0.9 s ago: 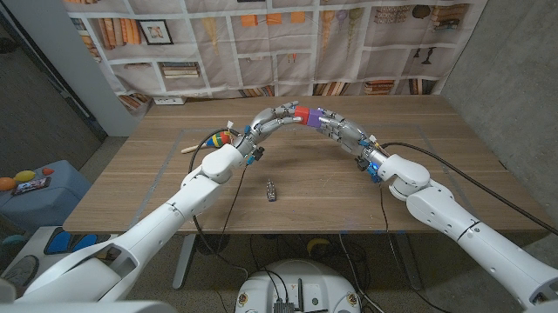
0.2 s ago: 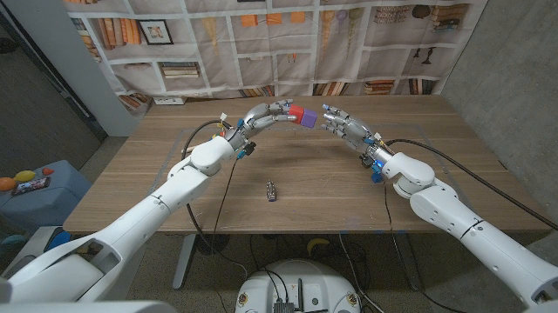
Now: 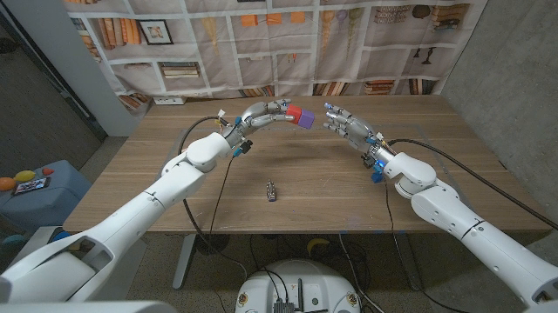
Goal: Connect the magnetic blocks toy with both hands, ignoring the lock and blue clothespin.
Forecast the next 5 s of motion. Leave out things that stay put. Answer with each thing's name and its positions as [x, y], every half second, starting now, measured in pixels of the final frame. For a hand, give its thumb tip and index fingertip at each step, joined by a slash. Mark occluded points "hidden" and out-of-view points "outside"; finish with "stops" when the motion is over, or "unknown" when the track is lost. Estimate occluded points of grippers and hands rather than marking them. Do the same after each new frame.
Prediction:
red magnetic block: [294, 114] [289, 116] [284, 116] [279, 118] [274, 120] [270, 124] [266, 127] [263, 132] [263, 136] [262, 142] [262, 145]
purple magnetic block: [306, 119] [301, 122] [295, 123] [288, 126] [282, 130] [276, 134] [270, 138] [266, 143] [265, 147] [265, 152] [265, 155]
left robot hand: [294, 118]/[290, 102] [289, 119]/[287, 103] [284, 120]/[282, 103] [279, 123]/[278, 105] [274, 125]/[273, 106] [270, 130]/[270, 109] [267, 135]/[267, 113] [264, 139]/[265, 116] [264, 143]/[263, 121] [263, 149]/[262, 126] [263, 152]/[262, 129]
right robot hand: [323, 124]/[325, 105] [328, 122]/[330, 102] [334, 121]/[337, 101] [336, 121]/[340, 102] [337, 122]/[342, 103] [339, 123]/[343, 104] stops

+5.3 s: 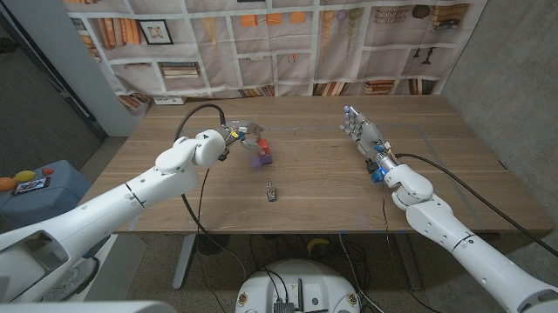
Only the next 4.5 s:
left robot hand: [263, 154]/[262, 131] [263, 155]/[262, 133] [263, 156]/[262, 134] [263, 156]/[262, 136] [263, 158]/[262, 136] [265, 159]/[262, 136] [266, 157]/[262, 136] [267, 149]/[262, 131] [267, 140]/[261, 126] [264, 133]/[256, 120]

